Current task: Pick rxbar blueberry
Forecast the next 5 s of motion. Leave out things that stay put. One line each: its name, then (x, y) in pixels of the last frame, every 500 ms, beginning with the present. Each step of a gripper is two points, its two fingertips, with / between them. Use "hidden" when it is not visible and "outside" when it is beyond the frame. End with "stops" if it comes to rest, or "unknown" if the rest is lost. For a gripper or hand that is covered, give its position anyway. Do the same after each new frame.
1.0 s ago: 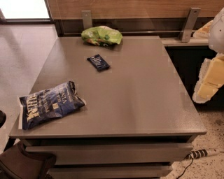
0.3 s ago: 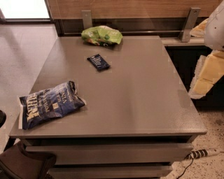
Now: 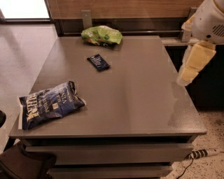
robot gripper with yellow fingers: (181, 83)/(183, 27) (156, 57)/(173, 17) (134, 36)/(167, 9) (117, 32)/(156, 10) (114, 31)/(155, 10) (103, 38)/(143, 17) (90, 48)/(129, 27) (83, 55)/(120, 36) (78, 60)/(114, 43) (77, 67)/(112, 49) (76, 73)/(110, 55)

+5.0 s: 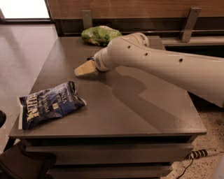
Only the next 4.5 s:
dark blue rxbar blueberry bar: (99, 63) (99, 63) (99, 63) (98, 62) (98, 62) (98, 62) (98, 62) (98, 61) (98, 57) (98, 52)
robot gripper with yellow fingers: (76, 73)/(110, 55) (80, 71)/(109, 56) (84, 70)/(107, 58) (92, 66)/(104, 59) (95, 65)/(102, 60) (95, 65)/(102, 60) (95, 65)/(102, 60) (94, 63)/(102, 58) (93, 59)/(101, 55) (93, 54)/(101, 50)

